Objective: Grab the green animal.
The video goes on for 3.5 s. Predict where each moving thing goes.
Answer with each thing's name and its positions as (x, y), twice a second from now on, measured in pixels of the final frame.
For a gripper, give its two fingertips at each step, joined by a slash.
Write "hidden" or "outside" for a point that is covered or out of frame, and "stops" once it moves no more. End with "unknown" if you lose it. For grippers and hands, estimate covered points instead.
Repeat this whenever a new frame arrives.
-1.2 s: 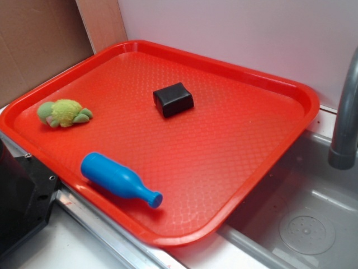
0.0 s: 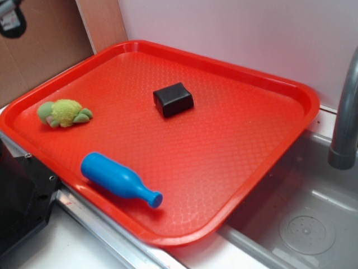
green plush turtle: (64, 113) (64, 113) (64, 113) (64, 113) (65, 113) (64, 111) (67, 81) (69, 51)
robot's right gripper: (10, 14)/(23, 28) (28, 42)/(28, 61) (40, 69)/(34, 92) (58, 92)/(50, 115) (64, 107)/(57, 128) (63, 110)/(61, 126) (56, 87)/(62, 99) (69, 50)/(84, 56)

